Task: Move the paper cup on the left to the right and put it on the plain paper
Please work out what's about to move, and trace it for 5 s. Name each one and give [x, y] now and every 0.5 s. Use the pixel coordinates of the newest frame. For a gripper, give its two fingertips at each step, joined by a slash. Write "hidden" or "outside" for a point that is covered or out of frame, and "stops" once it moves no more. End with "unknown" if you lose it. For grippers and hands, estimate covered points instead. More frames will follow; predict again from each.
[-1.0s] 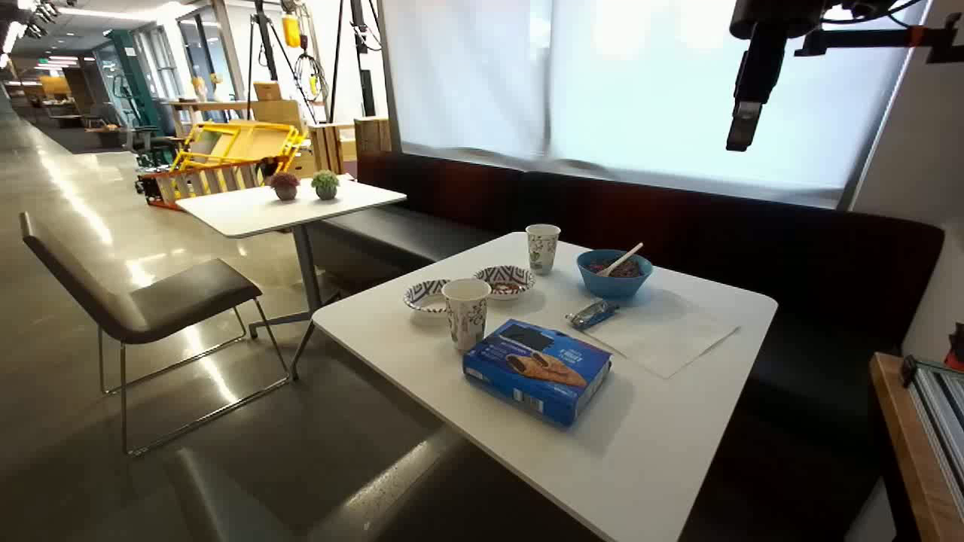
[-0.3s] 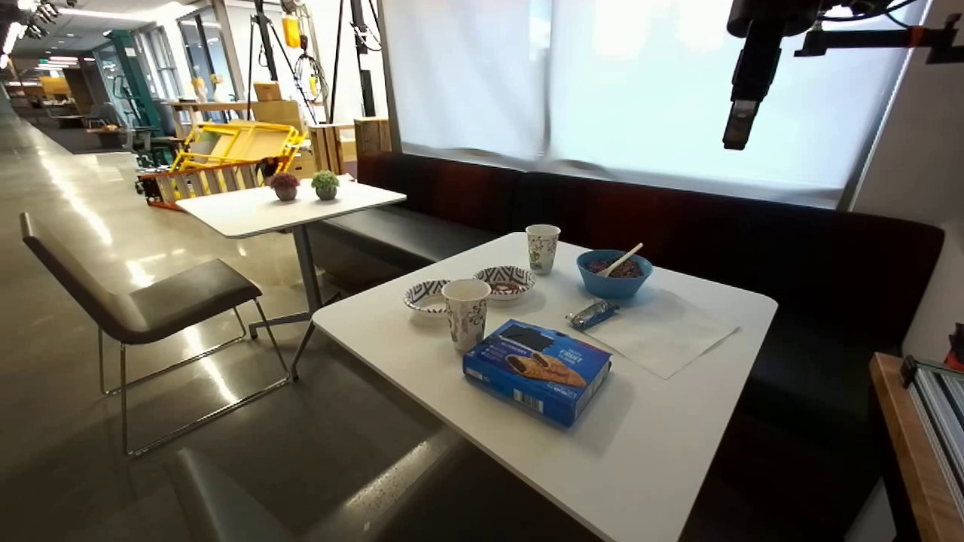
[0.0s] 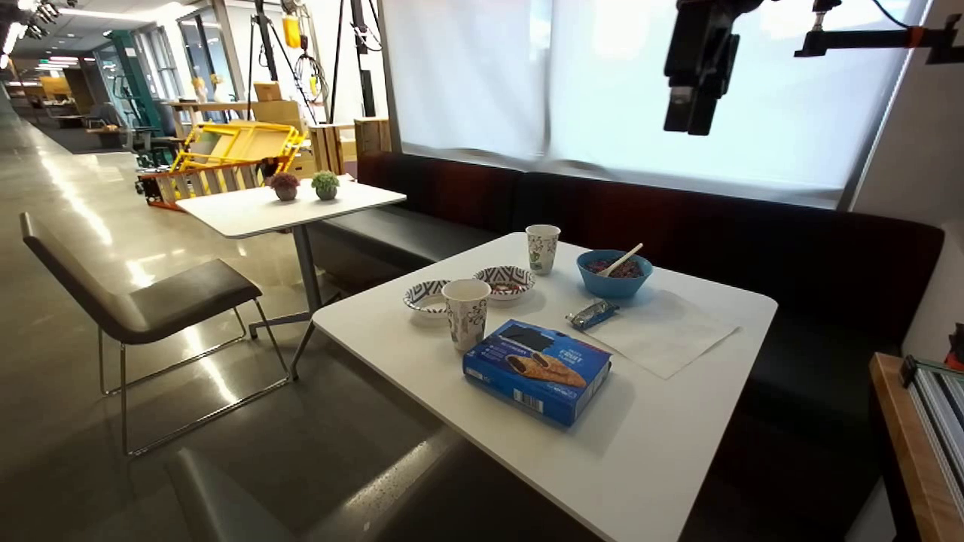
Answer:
patterned paper cup: [467, 315] [467, 315] [467, 315] [467, 315] [467, 315] [467, 315] [467, 315] [467, 315] [467, 315] [475, 306] [500, 284]
gripper: [696, 135]/[677, 133] [554, 152]/[502, 152] [495, 219]/[444, 227] [485, 224]/[434, 232] [473, 240]/[429, 250] [460, 269]/[421, 284] [457, 286]/[424, 301] [460, 293]/[434, 307] [459, 300]/[440, 310] [452, 305]/[451, 305] [479, 268]/[477, 269]

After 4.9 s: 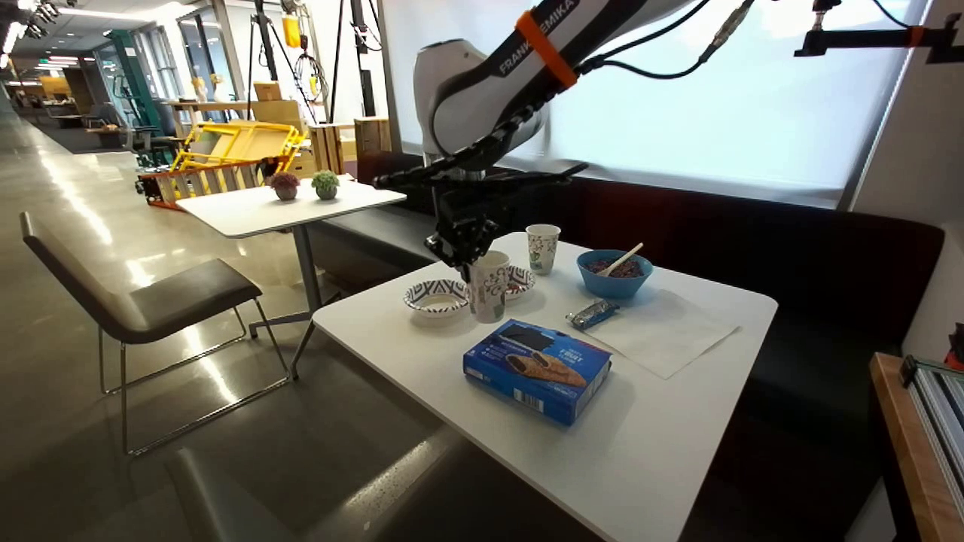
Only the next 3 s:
patterned paper cup: [488, 286] [534, 278] [580, 271] [605, 275] [622, 282] [628, 289] [635, 297]
gripper: [468, 280]/[467, 280] [526, 256]/[525, 256] [568, 258]/[567, 258] [574, 258]/[572, 258] [612, 273]/[610, 274] [624, 282]/[623, 283] [637, 281]/[613, 284]

